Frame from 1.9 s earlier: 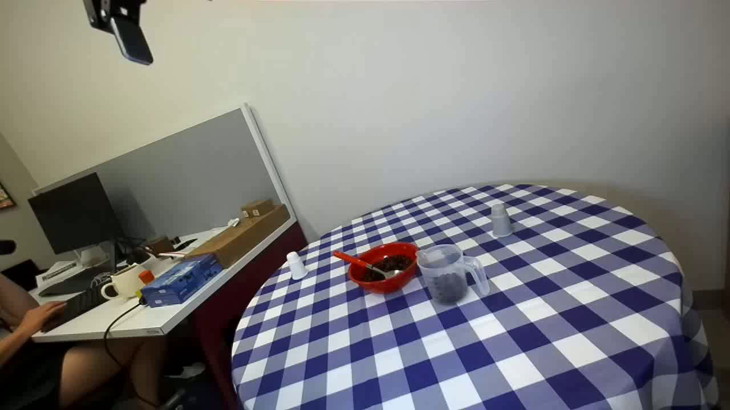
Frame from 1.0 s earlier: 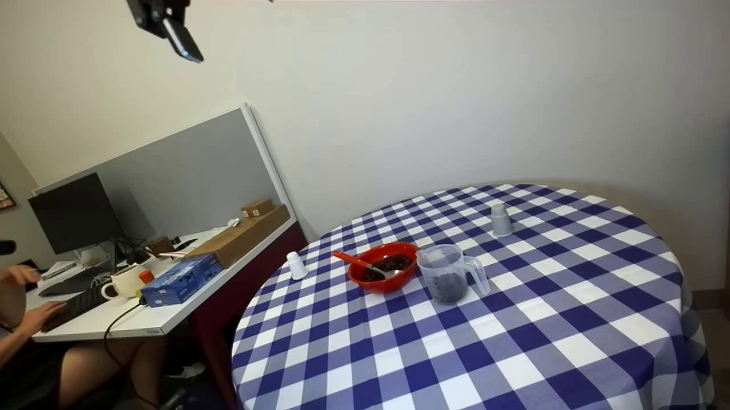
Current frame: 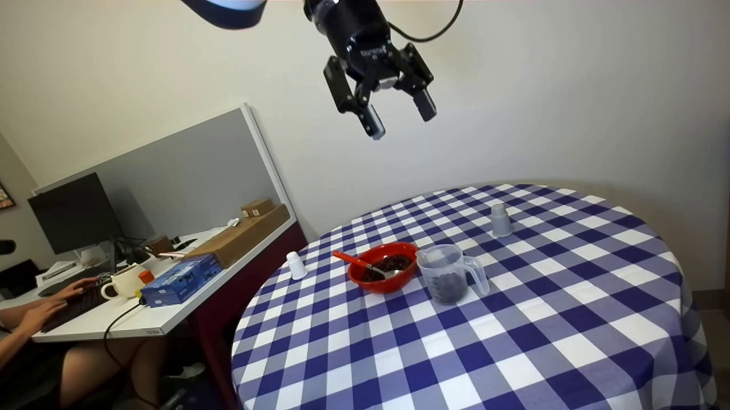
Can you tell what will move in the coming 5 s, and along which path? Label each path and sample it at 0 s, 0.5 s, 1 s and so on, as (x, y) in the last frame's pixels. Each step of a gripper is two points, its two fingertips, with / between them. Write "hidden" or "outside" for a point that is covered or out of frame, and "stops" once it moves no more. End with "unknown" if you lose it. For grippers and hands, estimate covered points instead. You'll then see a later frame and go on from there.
clear plastic measuring jug: (448, 273) (448, 273) (448, 273) (448, 273) (448, 273) (448, 273) (448, 273) (448, 270) (445, 253) (429, 210) (410, 205)
gripper: (433, 119)/(386, 137) (455, 158)/(418, 173) (472, 195)/(439, 210) (485, 227)/(452, 243) (491, 247)/(460, 263) (494, 255)/(467, 272) (490, 265)/(472, 279) (484, 272)/(477, 277) (481, 249)/(475, 254) (456, 186)/(452, 192) (422, 168)/(420, 174)

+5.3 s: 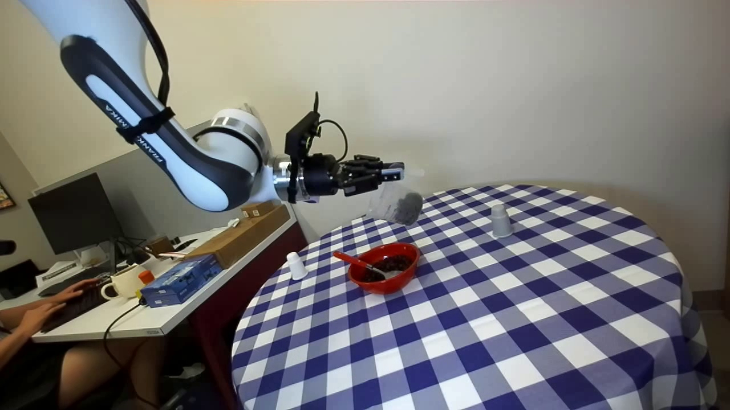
clear plastic measuring jug: (398, 202) (390, 199) (396, 198) (392, 193) (390, 189) (388, 185) (386, 182) (384, 179) (384, 177) (392, 180) (401, 183)
gripper: (403, 167)/(403, 173) (387, 167)/(388, 174) (391, 167)/(392, 173) (383, 161)/(385, 167) (374, 161)/(378, 165) (370, 160)/(375, 163) (367, 158)/(372, 161) (364, 156)/(369, 160) (361, 153)/(367, 156) (365, 154)/(371, 157) (378, 157)/(383, 162)

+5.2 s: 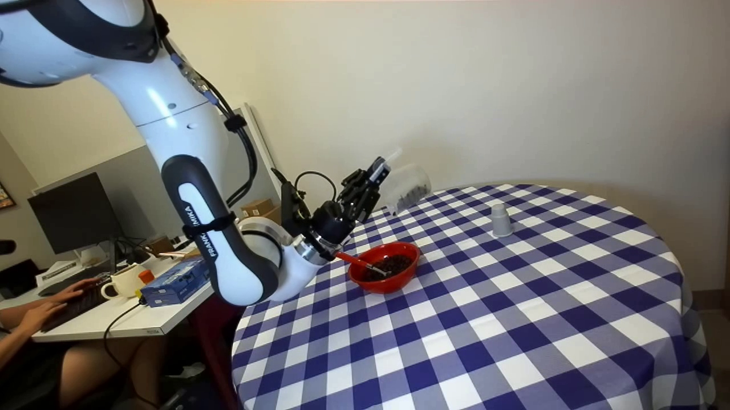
clear plastic measuring jug: (404, 184) (413, 207) (429, 212) (457, 196) (461, 205) (444, 239) (449, 251) (468, 252) (485, 255) (485, 259) (486, 264)
gripper: (382, 160)/(386, 166) (397, 178)/(399, 187) (423, 179)/(420, 189) (469, 158)/(463, 166) (491, 176)/(484, 182) (481, 229)/(474, 232) (492, 253)/(484, 255) (520, 246)/(511, 249) (523, 257)/(513, 261) (529, 263)/(507, 271) (514, 222)/(469, 232)

